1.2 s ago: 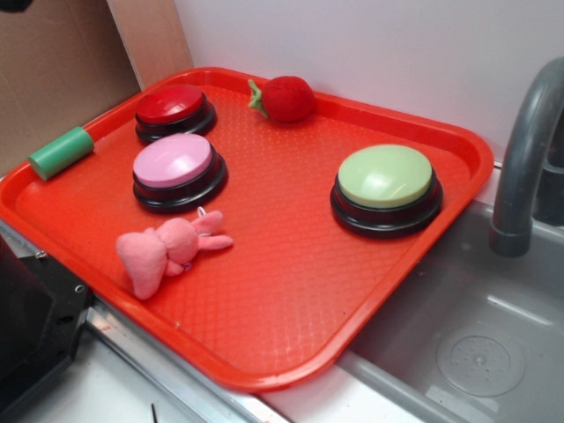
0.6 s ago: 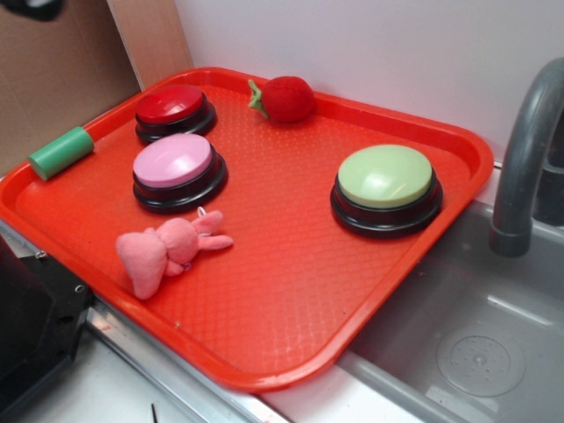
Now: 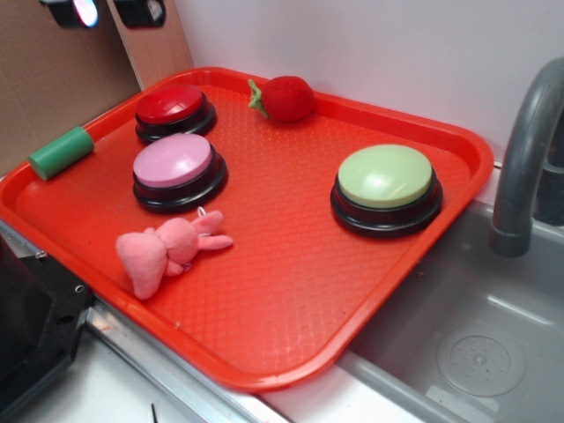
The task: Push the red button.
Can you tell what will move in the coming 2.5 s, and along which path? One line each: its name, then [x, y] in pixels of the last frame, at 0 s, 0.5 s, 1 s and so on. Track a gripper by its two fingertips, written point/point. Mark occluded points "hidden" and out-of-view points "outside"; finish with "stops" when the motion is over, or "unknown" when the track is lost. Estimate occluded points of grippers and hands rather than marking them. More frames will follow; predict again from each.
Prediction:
robot's right gripper: [91, 33]/[147, 33] [130, 105]/[184, 109] [141, 109]/[193, 113] [127, 97]/[178, 101] [100, 62]/[156, 66] [98, 50]/[154, 52]

